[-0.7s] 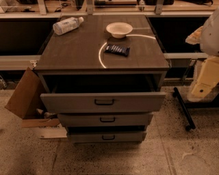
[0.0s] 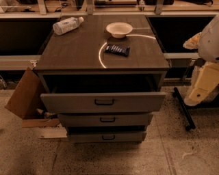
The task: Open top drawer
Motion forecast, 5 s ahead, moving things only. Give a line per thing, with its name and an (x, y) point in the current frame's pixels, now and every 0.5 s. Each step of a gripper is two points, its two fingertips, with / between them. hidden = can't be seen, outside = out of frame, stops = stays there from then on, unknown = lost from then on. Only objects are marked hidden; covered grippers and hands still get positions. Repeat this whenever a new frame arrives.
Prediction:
gray top drawer: (103, 94) (103, 94) (103, 94) (103, 94) (103, 94) (103, 94) (103, 94) (103, 94) (103, 97) (103, 101) (103, 104)
robot gripper: (184, 46)/(187, 104) (173, 58)/(177, 112) (161, 70)/(167, 119) (152, 80)/(158, 126) (146, 86)/(152, 130) (141, 87)/(147, 128) (136, 89)/(143, 126) (132, 90)/(139, 124) (133, 96)/(137, 118) (134, 104)/(137, 115) (137, 109)/(138, 119)

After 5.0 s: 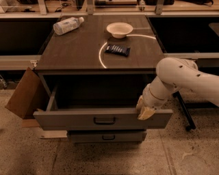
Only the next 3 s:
gray top drawer: (103, 104) (103, 105) (103, 106) (103, 109) (103, 111) stops
robot gripper: (137, 109)/(138, 119) (137, 110)/(139, 120) (138, 113)/(139, 123) (139, 117)/(140, 128) (140, 122)/(141, 132) (144, 104)/(149, 128) (150, 83)/(163, 128)

